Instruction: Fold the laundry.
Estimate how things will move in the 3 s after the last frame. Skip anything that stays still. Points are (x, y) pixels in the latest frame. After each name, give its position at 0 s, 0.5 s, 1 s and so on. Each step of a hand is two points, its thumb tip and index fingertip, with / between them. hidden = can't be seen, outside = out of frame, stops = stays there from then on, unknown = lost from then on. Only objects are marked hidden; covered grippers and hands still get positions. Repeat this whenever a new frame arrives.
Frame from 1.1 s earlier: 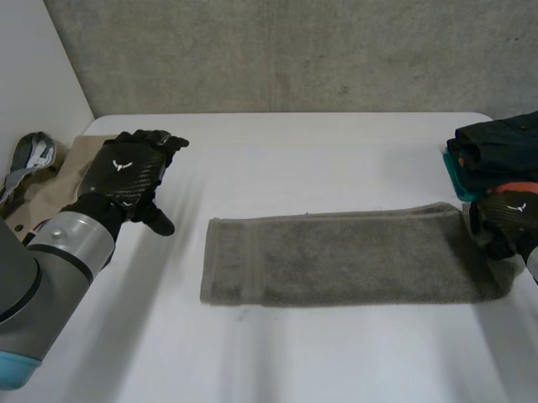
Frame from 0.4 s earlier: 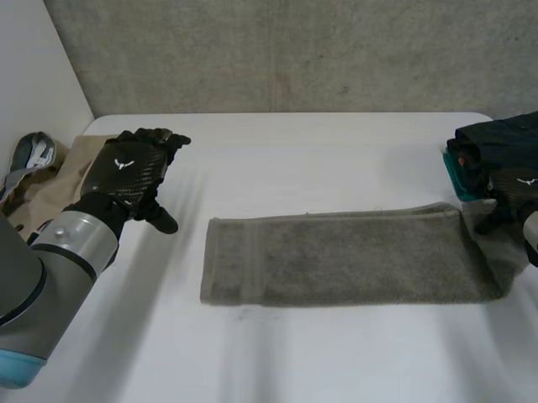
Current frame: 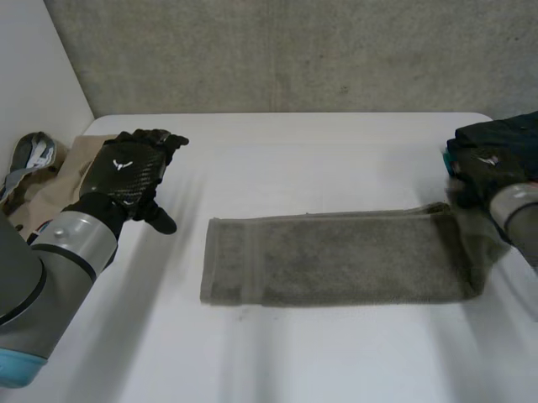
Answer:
gray towel: (355, 255) (299, 254) (299, 254) (299, 254) (296, 251) (295, 255) (276, 262)
left robot hand: (172, 230)/(187, 141) (150, 215)/(159, 123) (195, 209)/(214, 123) (252, 266)/(275, 197) (230, 257)/(247, 180) (210, 240)/(228, 158) (166, 217)/(177, 135)
right robot hand: (459, 202)/(451, 175) (243, 301)/(196, 269) (306, 254)/(278, 180) (369, 288)/(353, 225) (381, 270)/(373, 228) (366, 272)/(357, 230) (257, 295)/(219, 240)

